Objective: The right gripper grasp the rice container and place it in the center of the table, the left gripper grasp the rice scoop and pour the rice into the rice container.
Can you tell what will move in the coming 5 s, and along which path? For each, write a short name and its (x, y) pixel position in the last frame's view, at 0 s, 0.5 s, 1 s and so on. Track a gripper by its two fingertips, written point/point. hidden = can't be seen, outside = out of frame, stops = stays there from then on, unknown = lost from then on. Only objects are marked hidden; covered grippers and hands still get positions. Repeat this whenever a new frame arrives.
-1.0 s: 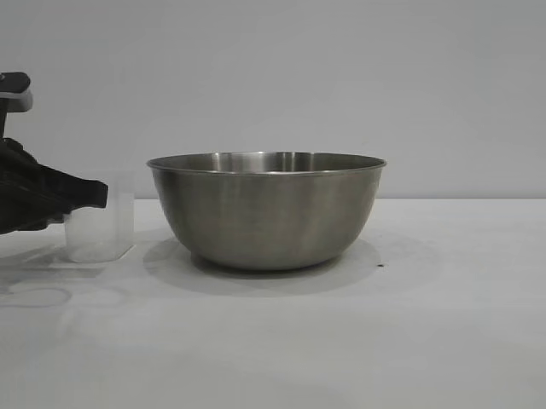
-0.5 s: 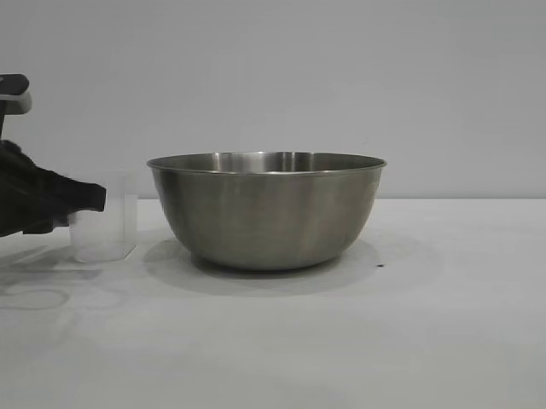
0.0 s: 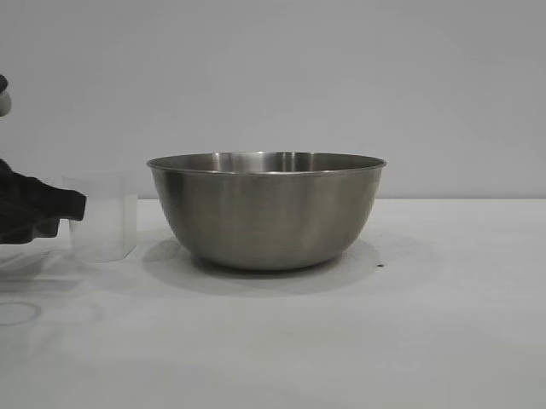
robot's left gripper: (25, 236)/(46, 235) outside/(10, 220) outside outside outside outside outside outside outside outside outside

